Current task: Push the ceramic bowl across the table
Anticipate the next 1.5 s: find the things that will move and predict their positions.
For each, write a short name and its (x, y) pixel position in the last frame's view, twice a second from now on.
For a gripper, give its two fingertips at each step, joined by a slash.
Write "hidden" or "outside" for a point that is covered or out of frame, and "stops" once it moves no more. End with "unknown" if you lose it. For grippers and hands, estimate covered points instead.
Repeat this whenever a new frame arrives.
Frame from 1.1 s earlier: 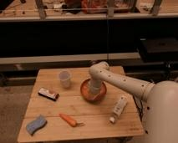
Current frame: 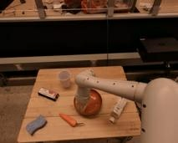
red-brown ceramic bowl: (88, 103) (84, 107) (82, 110) (80, 115)
orange carrot: (69, 120) (69, 120) (67, 122) (66, 124)
robot's right gripper: (80, 110)/(79, 110) (77, 116)/(76, 116) (75, 122)/(73, 121) (74, 126)/(72, 126)

